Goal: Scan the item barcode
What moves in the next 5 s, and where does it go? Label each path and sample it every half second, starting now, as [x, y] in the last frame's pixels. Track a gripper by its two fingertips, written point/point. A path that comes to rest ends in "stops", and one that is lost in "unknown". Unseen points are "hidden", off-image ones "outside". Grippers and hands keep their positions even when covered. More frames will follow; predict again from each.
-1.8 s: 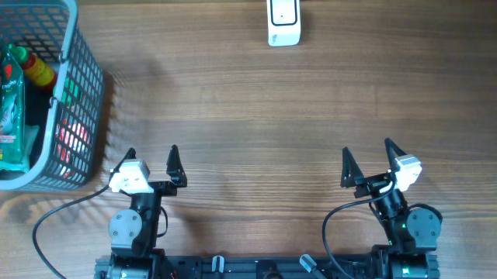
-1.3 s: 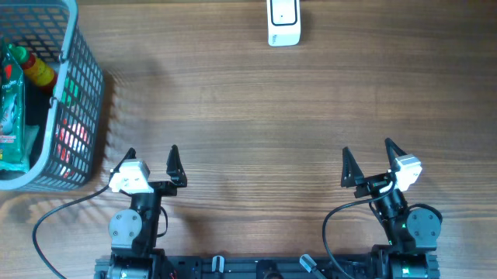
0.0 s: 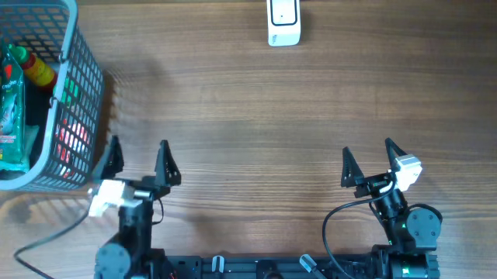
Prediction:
green 3M gloves packet: [8, 107] [8, 107] [8, 107] [8, 107] hidden [8, 107] [8, 107] [8, 107] hidden hidden [25, 105]
robot's left gripper: [118, 137]/[164, 141] [88, 138]/[142, 144] [84, 61]/[140, 58] [117, 114]/[164, 108] [28, 86]/[79, 62] outside/[19, 83] outside/[36, 89] [18, 109]/[26, 106] outside outside [16, 82]/[17, 81]

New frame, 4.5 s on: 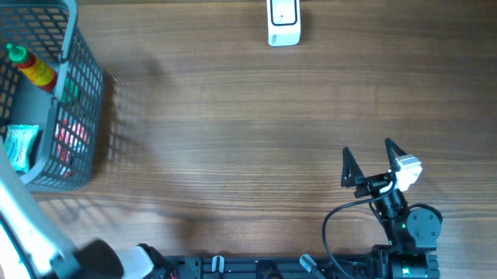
green 3M gloves packet: hidden [25, 105] [129, 84] [172, 101] [188, 121] [187, 136] [181, 136] stops
robot's left gripper: outside [16, 82]/[17, 81] [141, 98]/[141, 97] [178, 110]/[178, 110] [203, 127]/[204, 126] [197, 131]/[216, 127] [173, 106]/[213, 93] [38, 82]/[73, 43] [12, 102]/[29, 62] [45, 104]/[62, 70] [66, 105]/[83, 74]

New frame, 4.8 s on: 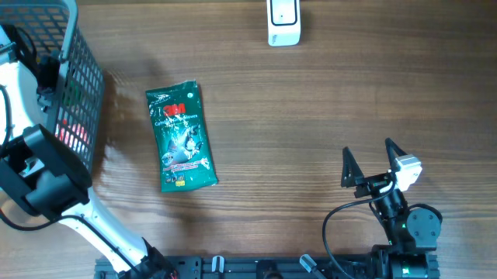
small jar with green lid: [69, 92] [69, 92] [67, 91] [31, 79] [100, 79] [197, 107] [216, 127] [214, 143] stops
robot's left gripper: [61, 101]/[78, 69] [70, 104]/[83, 81] [68, 101]/[79, 81] [7, 83]/[23, 57] [67, 78]/[90, 56] [188, 99]/[214, 92] [215, 133]/[237, 132] [202, 138]/[225, 137] [206, 124]/[243, 119] [67, 75]/[104, 42] [4, 123]/outside

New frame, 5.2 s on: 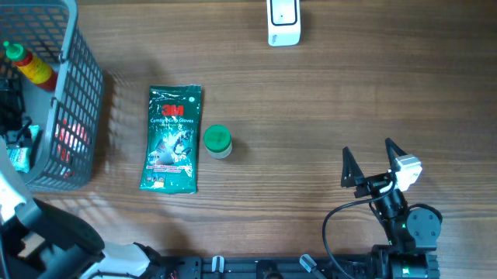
small red and white pack: [73, 136] [73, 136] [73, 136] [73, 136] [73, 136] [19, 96] [107, 92] [231, 98] hidden hidden hidden
robot's left gripper: [30, 129]/[22, 87] [68, 153]/[62, 121] [73, 150]/[72, 125] [77, 157]/[77, 137] [77, 149]/[77, 148] [3, 99]/[3, 99] [87, 75]/[87, 75] [219, 105]/[219, 104] [253, 140]/[253, 140] [253, 135]/[253, 135] [249, 136]/[254, 137]

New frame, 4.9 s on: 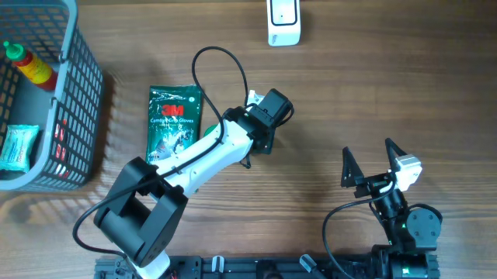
red stick sachet: [62, 149] [62, 149] hidden [62, 149] [62, 149] [62, 149] [62, 149] [42, 133] [13, 92] [76, 47] [220, 59]
robot's left gripper: [250, 136]/[254, 137] [239, 111]/[259, 115] [59, 74]/[104, 41] outside [12, 141]/[45, 116] [36, 151]/[65, 133] [54, 157]/[77, 145] [61, 148]/[61, 148] outside [73, 52]/[73, 52] [230, 67]/[230, 68]

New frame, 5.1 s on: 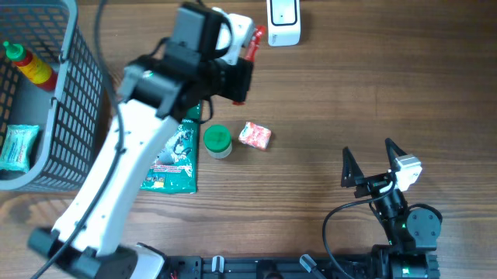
small red and white pack: [255, 136] [255, 136] [252, 136] [245, 136] stops
red stick sachet: [248, 65] [288, 111] [284, 131] [271, 137] stops
robot's left gripper: [248, 74]/[248, 74] [287, 119]/[287, 119] [281, 137]/[281, 137] [260, 146]/[287, 139] [241, 105]/[280, 95] [75, 64]/[107, 26] outside [16, 141]/outside [35, 156]/[7, 129] [38, 159]/[23, 144] [29, 155]/[29, 155]

